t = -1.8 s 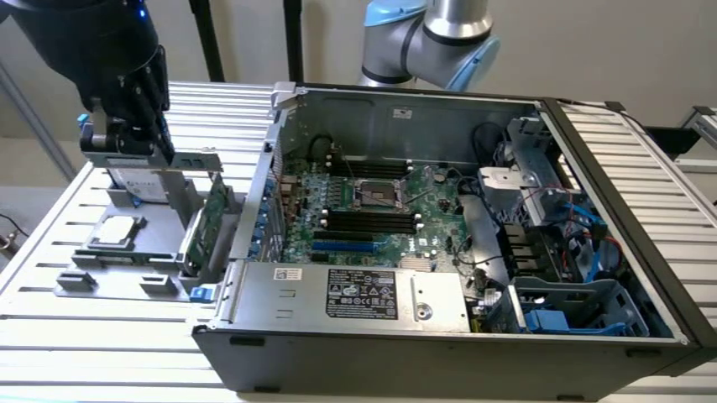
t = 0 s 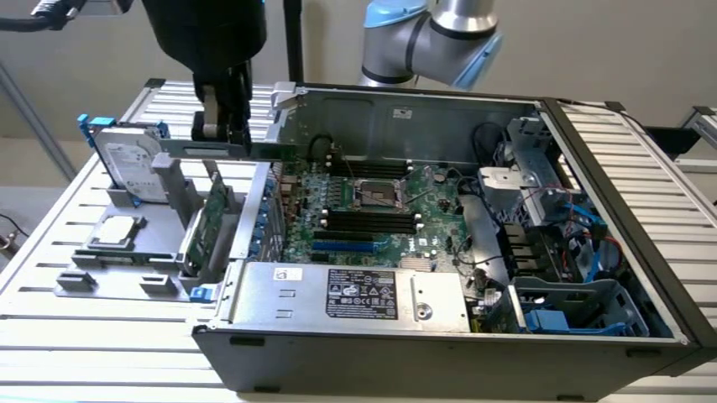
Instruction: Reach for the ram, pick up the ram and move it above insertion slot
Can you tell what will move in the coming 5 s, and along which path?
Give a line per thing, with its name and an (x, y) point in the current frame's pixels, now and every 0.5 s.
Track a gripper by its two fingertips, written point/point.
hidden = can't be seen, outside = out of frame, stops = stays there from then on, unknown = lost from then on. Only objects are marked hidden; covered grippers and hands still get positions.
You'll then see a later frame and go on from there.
green RAM stick: (227, 150) (249, 150) (276, 151) (298, 151) (319, 152) (333, 151) (341, 148) (345, 145) (349, 143) (353, 142) (358, 141)
gripper: (248, 146)/(248, 148) (271, 146)/(271, 149) (293, 147)/(293, 150) (315, 148)/(316, 150) (338, 149)/(338, 151) (352, 149)/(352, 151) (357, 146)/(357, 148) (361, 143)/(361, 145) (365, 140)/(365, 142) (369, 139)/(369, 141) (372, 139)/(373, 141)

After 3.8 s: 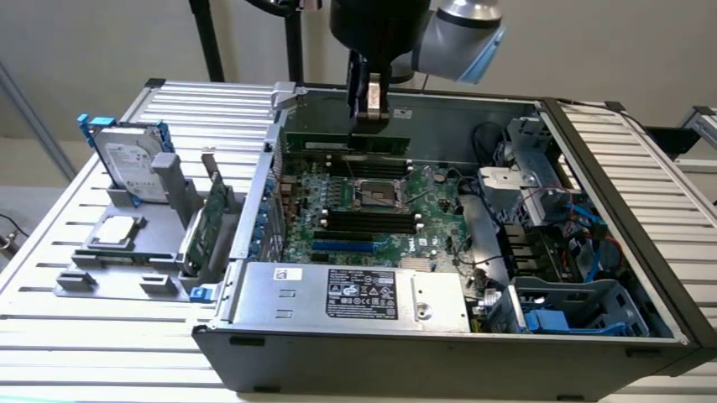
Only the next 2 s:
green RAM stick: (347, 143) (352, 143) (356, 142) (361, 141) (368, 143)
gripper: (364, 141)/(364, 143) (367, 139)/(368, 141) (371, 138)/(371, 140) (375, 139)/(376, 141) (382, 141)/(383, 143)

